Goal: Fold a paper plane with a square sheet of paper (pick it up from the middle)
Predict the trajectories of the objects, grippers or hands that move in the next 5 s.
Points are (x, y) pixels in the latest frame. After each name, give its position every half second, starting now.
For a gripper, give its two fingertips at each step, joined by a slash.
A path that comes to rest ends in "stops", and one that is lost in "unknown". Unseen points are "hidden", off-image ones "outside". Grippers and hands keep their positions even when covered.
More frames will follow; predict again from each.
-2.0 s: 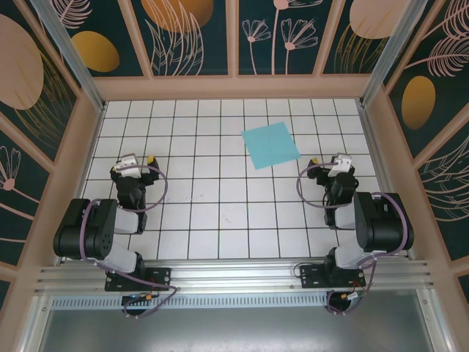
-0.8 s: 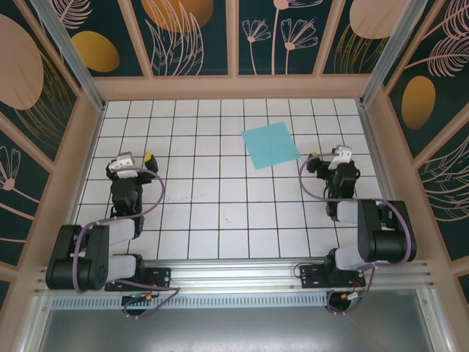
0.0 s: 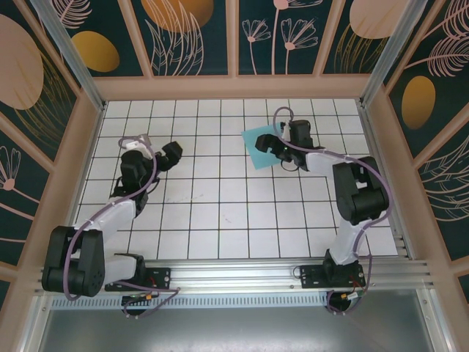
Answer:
light blue paper sheet: (270, 145) (269, 144) (262, 157) (253, 175) (253, 178) (253, 185) stops
robot's left gripper: (160, 153)/(177, 144) (169, 160)/(186, 151) (172, 160)/(188, 152) (174, 162)/(190, 154) (184, 166)/(199, 158) (185, 166)/(200, 158) (196, 179)/(212, 170) stops
robot's right gripper: (258, 143)/(274, 150) (249, 147)/(265, 155) (246, 160)/(263, 167) (237, 174)/(255, 181) (260, 174)/(278, 183) (255, 178)/(277, 186) (244, 183)/(268, 182) (243, 183)/(267, 182) (245, 183)/(266, 182) (241, 181)/(264, 180) (240, 184)/(264, 182)

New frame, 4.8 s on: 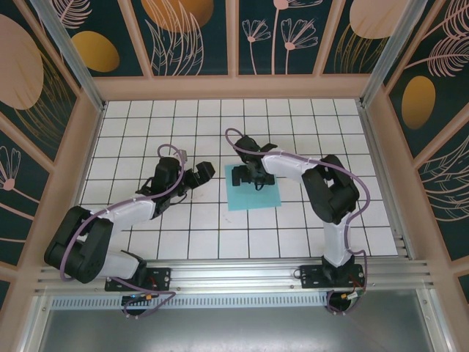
light blue paper sheet: (252, 186) (252, 186) (252, 185) (250, 183) (243, 175) (243, 179) (244, 183) (245, 187) (247, 189) stops
robot's left gripper: (196, 177)/(212, 168) (196, 177)/(212, 169) (196, 177)/(213, 168) (196, 178)/(212, 169) (195, 177)/(212, 168) (196, 175)/(212, 166) (200, 176)/(215, 168) (208, 176)/(219, 171) (215, 174)/(221, 171) stops
robot's right gripper: (239, 182)/(263, 181) (242, 184)/(264, 182) (243, 184)/(263, 182) (247, 182)/(257, 182) (234, 169)/(242, 170) (238, 179)/(247, 184) (245, 183)/(259, 189) (252, 181)/(266, 187) (253, 185)/(267, 189) stops

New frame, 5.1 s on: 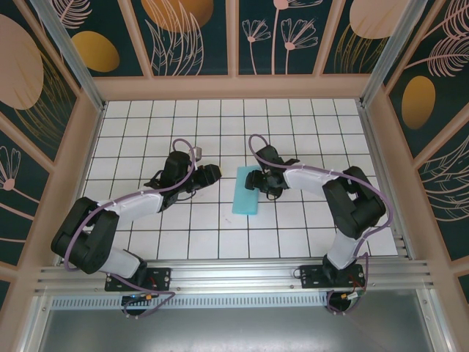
robot's left gripper: (215, 175)/(221, 172) (215, 175)/(221, 172) (215, 174)/(222, 171) (215, 174)/(222, 171) (215, 174)/(222, 172) (215, 175)/(222, 172) (215, 175)/(222, 172) (216, 175)/(222, 173) (228, 175)/(228, 175) (238, 181)/(238, 181) (241, 185)/(241, 185)

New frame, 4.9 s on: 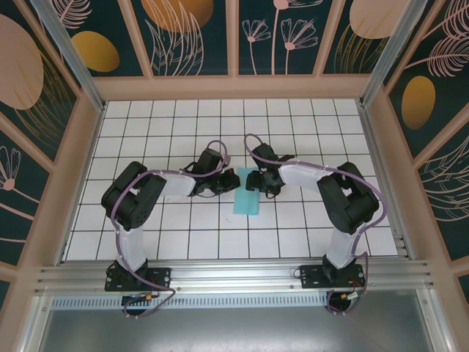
robot's right gripper: (252, 188)/(267, 190) (251, 187)/(267, 190) (250, 186)/(267, 189) (255, 177)/(262, 179) (250, 187)/(251, 187) (256, 194)/(257, 194) (254, 193)/(255, 193) (257, 202)/(257, 202) (253, 204)/(254, 204) (254, 205)/(254, 205) (256, 212)/(257, 213)

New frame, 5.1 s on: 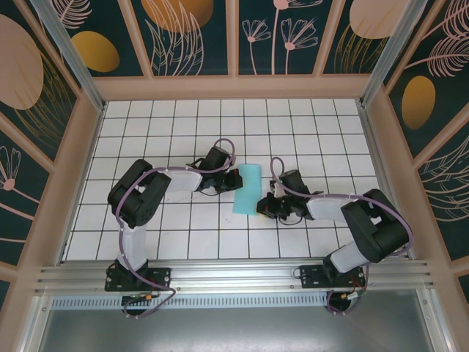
robot's right gripper: (256, 210)/(256, 210) (258, 188)/(259, 188) (258, 188)/(259, 189) (256, 183)/(257, 184) (254, 173)/(256, 174) (256, 177)/(257, 178) (257, 167)/(258, 168) (258, 170)/(259, 170) (258, 167)/(260, 168) (259, 163)/(261, 164) (256, 172)/(258, 173)

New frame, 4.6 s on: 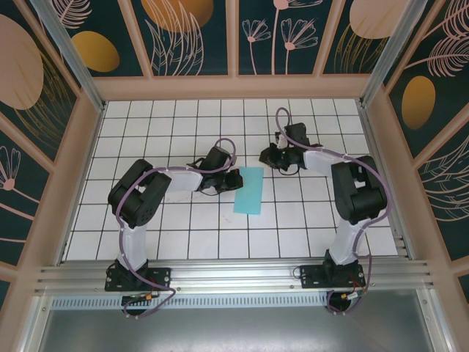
robot's left gripper: (241, 185)/(241, 185) (241, 185)/(241, 185) (241, 185)/(241, 185) (241, 185)/(241, 185) (241, 185)/(241, 185) (241, 185)/(241, 185) (241, 185)/(241, 185) (236, 183)/(240, 182) (227, 185)/(235, 182) (229, 179)/(238, 175) (233, 172)/(242, 168)
robot's right gripper: (259, 160)/(261, 161) (255, 174)/(257, 175) (256, 175)/(258, 176) (256, 191)/(257, 192) (256, 205)/(258, 206) (253, 202)/(256, 203) (256, 212)/(259, 213) (264, 190)/(269, 192) (258, 191)/(264, 194) (257, 189)/(263, 192) (256, 188)/(262, 191)

